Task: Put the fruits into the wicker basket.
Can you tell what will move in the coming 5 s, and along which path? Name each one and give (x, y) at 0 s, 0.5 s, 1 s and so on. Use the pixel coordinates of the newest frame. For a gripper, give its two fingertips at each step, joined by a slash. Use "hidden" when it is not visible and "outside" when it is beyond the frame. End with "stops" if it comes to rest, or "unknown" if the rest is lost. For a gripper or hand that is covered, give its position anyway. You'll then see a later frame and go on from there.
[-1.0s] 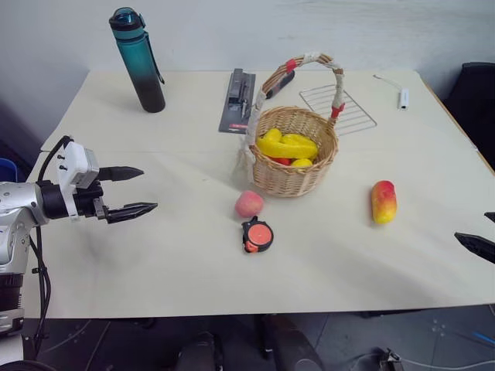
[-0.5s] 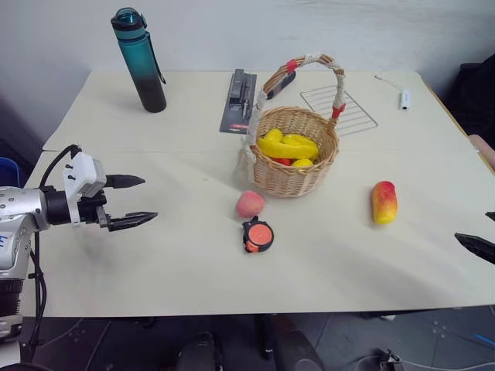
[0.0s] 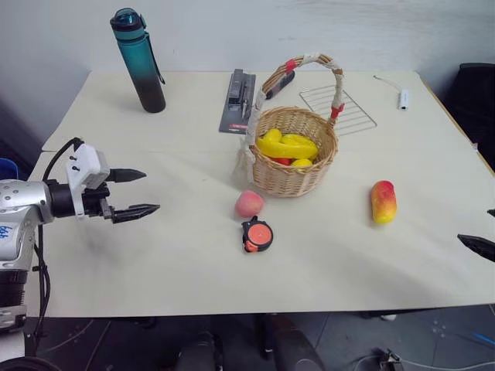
orange and black tape measure: (258, 235) (258, 235) (258, 235) (256, 231) (300, 233) (367, 229) (433, 225) hidden hidden hidden hidden
pink peach: (249, 204) (249, 204) (249, 202) (246, 200) (249, 201) (249, 201) (249, 202) (258, 202) (254, 194) (249, 169) (308, 138)
red and yellow mango: (384, 202) (384, 202) (384, 202) (384, 202) (384, 202) (384, 202) (384, 202) (393, 206) (393, 206) (395, 208) (400, 210)
wicker basket: (294, 141) (294, 141) (294, 141) (293, 139) (295, 139) (294, 139) (293, 139) (302, 141) (302, 141) (306, 142) (310, 144)
left gripper: (146, 175)/(160, 206) (212, 189)/(203, 233) (217, 194)/(210, 238) (219, 186)/(213, 230) (223, 180)/(221, 222) (226, 175)/(230, 213) (228, 170)/(239, 204) (234, 186)/(251, 211) (249, 185)/(261, 206) (247, 165)/(255, 182) (305, 134)/(315, 153)
right gripper: (486, 211)/(457, 236) (323, 190)/(316, 230) (272, 223)/(271, 257) (248, 218)/(251, 248) (296, 208)/(289, 237) (370, 188)/(349, 212) (444, 168)/(409, 187) (376, 184)/(363, 228) (364, 194)/(348, 234) (368, 184)/(348, 223) (371, 173)/(345, 206)

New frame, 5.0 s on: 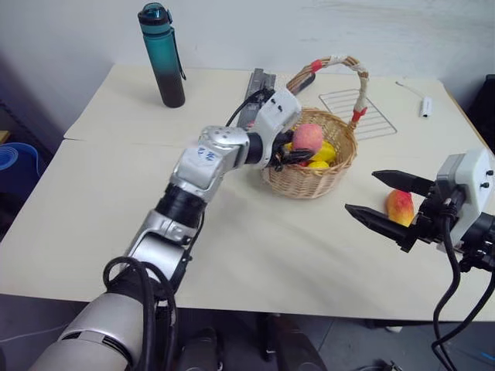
orange and black tape measure: hidden hidden (457, 233) hidden hidden hidden (449, 225) hidden hidden (442, 221) hidden
pink peach: (308, 138) (305, 162) (295, 158) (290, 158) (290, 157) (283, 155) (286, 156) (289, 156) (279, 154) (270, 151) (328, 157)
red and yellow mango: (400, 210) (400, 210) (393, 206) (387, 203) (387, 200) (350, 159) (301, 125) (292, 130) (284, 129) (276, 128) (338, 134)
wicker basket: (310, 144) (309, 144) (301, 142) (298, 142) (298, 141) (289, 138) (293, 139) (297, 140) (289, 138) (281, 137) (343, 143)
left gripper: (305, 134)/(315, 153) (300, 122)/(321, 149) (229, 165)/(233, 202) (224, 174)/(224, 213) (234, 165)/(235, 205) (247, 151)/(251, 192) (244, 145)/(251, 187) (234, 142)/(245, 182) (234, 138)/(246, 179) (234, 134)/(247, 175) (250, 137)/(259, 177)
right gripper: (371, 173)/(345, 206) (378, 179)/(348, 204) (472, 247)/(432, 258) (452, 233)/(420, 242) (413, 208)/(389, 215) (353, 155)/(331, 162) (314, 124)/(293, 132) (337, 130)/(310, 140) (331, 119)/(313, 127) (325, 108)/(316, 114) (394, 117)/(381, 120)

